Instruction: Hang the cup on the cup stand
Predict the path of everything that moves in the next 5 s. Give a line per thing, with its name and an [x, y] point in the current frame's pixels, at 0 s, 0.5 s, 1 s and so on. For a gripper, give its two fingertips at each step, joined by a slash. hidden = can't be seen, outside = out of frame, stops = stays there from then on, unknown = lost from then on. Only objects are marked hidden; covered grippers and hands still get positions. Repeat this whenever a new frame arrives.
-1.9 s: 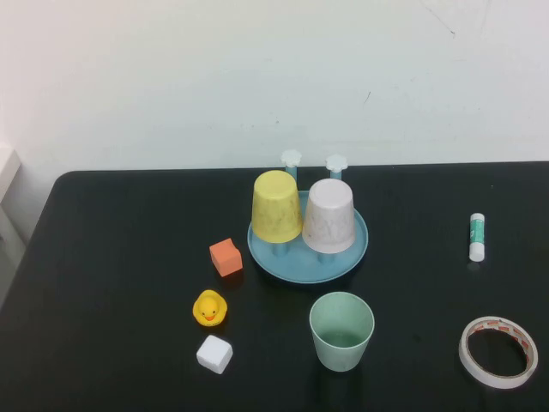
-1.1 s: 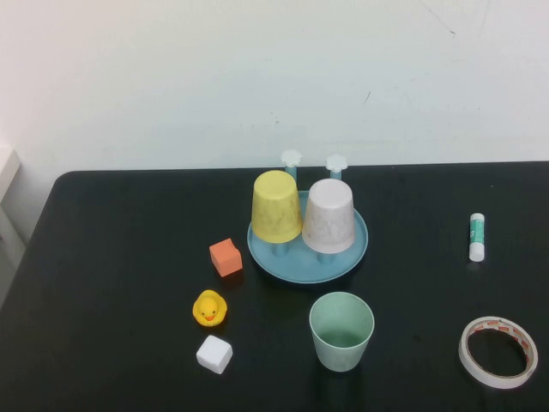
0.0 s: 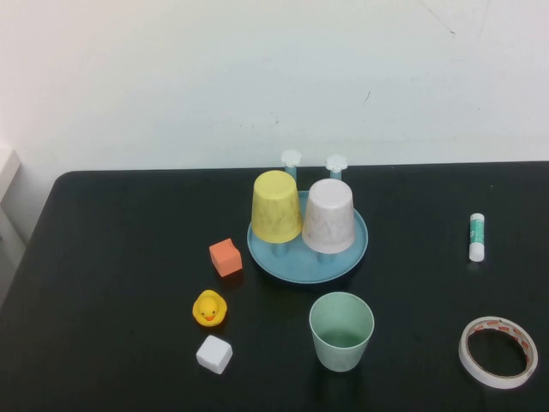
light green plastic cup: [341, 331] [341, 331] [341, 331] [341, 331] [341, 331] [336, 336] [280, 321] [156, 242] [60, 224] [22, 285] [17, 320]
robot's left gripper: outside outside outside outside outside outside [9, 302]/outside [23, 294]/outside [13, 291]/outside [3, 287]/outside outside
robot's right gripper: outside outside outside [433, 301]/[433, 301] [351, 299]/[371, 277] [353, 315]/[360, 307] [287, 294]/[288, 292] [159, 182]/[161, 179] [49, 205]/[51, 202] [6, 258]/[8, 256] outside/[11, 267]

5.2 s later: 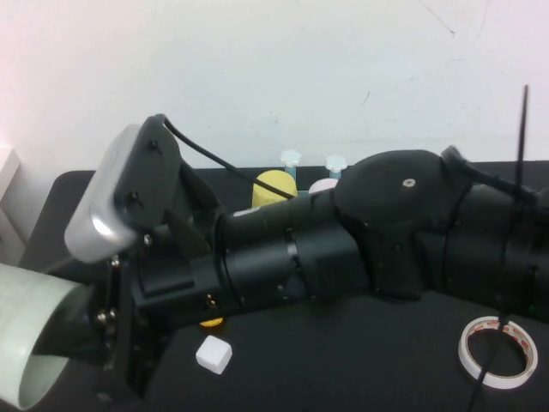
light green plastic cup: [17, 331] [7, 273] [41, 187] [164, 84] [271, 93] [297, 128] [296, 132] [292, 125] [289, 118] [285, 125] [288, 137]
robot's left gripper: outside outside outside/[69, 119] [174, 19]/[210, 49] [304, 55]/[328, 91] [315, 99]/[335, 131] [315, 97]/[334, 130] [315, 103]/[335, 133] [305, 91]/[323, 120] [302, 98]/[321, 127] [308, 105]/[327, 134]
robot's right gripper: [7, 336]/[33, 291] [101, 386]/[113, 331] [391, 393]/[390, 392] outside outside outside outside outside outside outside outside

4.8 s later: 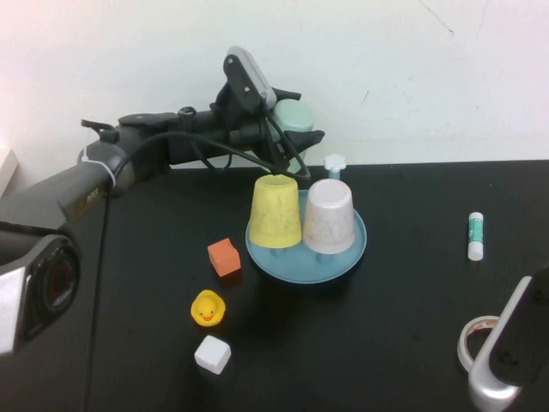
light green plastic cup: [287, 137] [290, 137] [287, 149] [284, 161] [286, 170] stops
robot's left gripper: [304, 104]/[323, 133] [306, 103]/[324, 134] [304, 104]/[323, 134] [293, 90]/[319, 118] outside outside outside outside outside outside outside

